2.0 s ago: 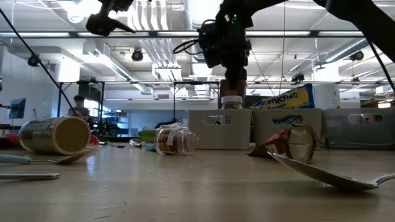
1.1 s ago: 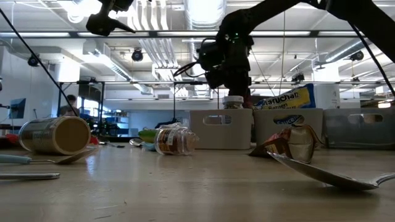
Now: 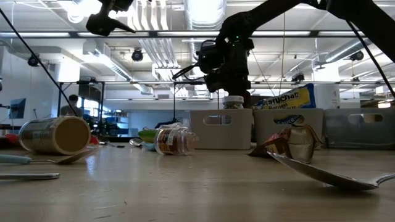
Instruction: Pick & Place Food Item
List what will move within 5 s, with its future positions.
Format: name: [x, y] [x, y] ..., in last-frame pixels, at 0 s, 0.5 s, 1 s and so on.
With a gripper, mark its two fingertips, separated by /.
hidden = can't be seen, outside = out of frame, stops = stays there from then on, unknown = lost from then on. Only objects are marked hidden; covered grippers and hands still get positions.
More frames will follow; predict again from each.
canister with tan lid: [55, 136] [55, 136] [55, 136] [55, 136] [55, 136] [55, 136] [55, 136] [55, 136] [55, 136] [70, 114] [108, 60]
robot's left gripper: [134, 33]/[150, 3] [134, 34]/[149, 3] [133, 33]/[144, 1] [143, 59]/[155, 31] [97, 76]/[106, 56] [99, 71]/[65, 63] [76, 109]/[42, 109] [79, 117]/[41, 119] [77, 127]/[38, 132] [67, 146]/[34, 154] [85, 116]/[64, 114]
robot's right gripper: [237, 113]/[239, 121] [238, 103]/[240, 110] [238, 54]/[241, 66] [252, 26]/[255, 43] [251, 27]/[256, 49] [251, 32]/[255, 53] [255, 25]/[258, 49] [255, 25]/[258, 49] [255, 25]/[257, 49] [253, 24]/[255, 48] [249, 17]/[250, 42]

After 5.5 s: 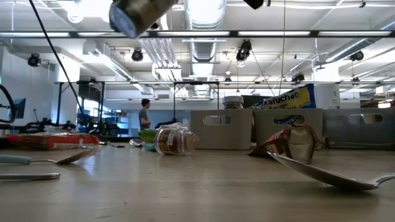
canister with tan lid: [146, 6] [151, 4] [157, 2] [158, 1] [158, 0] [158, 0] [158, 0] [160, 0] [163, 0] [167, 0] [184, 3]
robot's left gripper: [158, 25]/outside [174, 13]/outside [174, 13]/outside [176, 10]/outside [175, 11]/outside [175, 10]/outside [176, 8]/outside [179, 4]/outside [181, 2]/outside [181, 2]/outside outside

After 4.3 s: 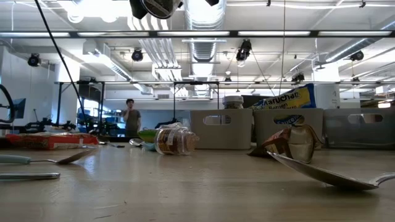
canister with tan lid: [164, 0] [172, 0] [202, 7] [208, 50] [213, 93] [214, 97] [212, 109] [214, 121] stops
robot's left gripper: [181, 2]/outside [178, 5]/outside outside [152, 5]/outside [152, 6]/outside [152, 6]/outside [153, 6]/outside [153, 6]/outside [153, 6]/outside [153, 6]/outside [140, 18]/outside
robot's right gripper: outside outside outside/[207, 6] [205, 50]/[213, 59] [207, 76]/[214, 82] [210, 80]/[211, 84] [208, 91]/[208, 95] [212, 105]/[210, 108] [211, 103]/[208, 108] [211, 99]/[209, 104] [208, 60]/[209, 70]

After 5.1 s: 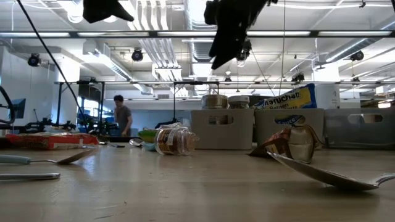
spoon with light blue handle: [38, 159] [38, 159] [38, 159] [38, 159] [38, 159] [41, 158] [68, 111] [122, 20] hidden hidden hidden
robot's left gripper: [133, 21]/outside [116, 27]/[117, 1] [67, 67]/[52, 50] [7, 109]/outside outside outside outside [116, 26]/[118, 22] outside outside outside
robot's right gripper: [213, 56]/[214, 68] [227, 42]/[227, 57] [240, 24]/[242, 44] outside/[252, 26] outside/[251, 30] outside/[251, 30] outside/[248, 25] outside outside outside outside

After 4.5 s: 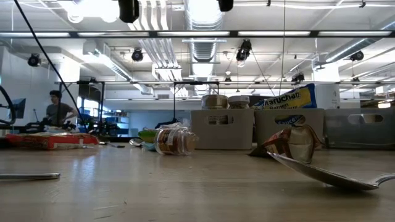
spoon with light blue handle: hidden hidden hidden hidden hidden hidden [283, 14] [309, 44] [334, 74] [342, 93] [348, 112]
robot's right gripper: outside outside outside outside outside outside [283, 19]/[285, 20] [316, 50]/[317, 50] [340, 77]/[342, 78] [343, 96]/[344, 96] [346, 112]/[348, 112]

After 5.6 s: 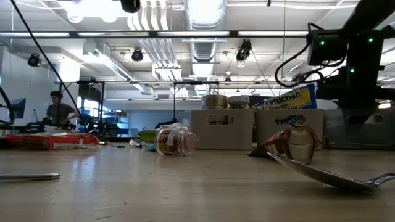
spoon with light blue handle: [351, 131] [351, 139] [351, 141] stops
robot's left gripper: outside outside outside outside [113, 30]/outside [44, 55]/outside outside outside outside outside outside
robot's right gripper: [352, 132]/[354, 132] [351, 140]/[353, 139] [345, 138]/[355, 138] [335, 126]/[349, 127] [319, 100]/[332, 104] [314, 94]/[327, 99] stops

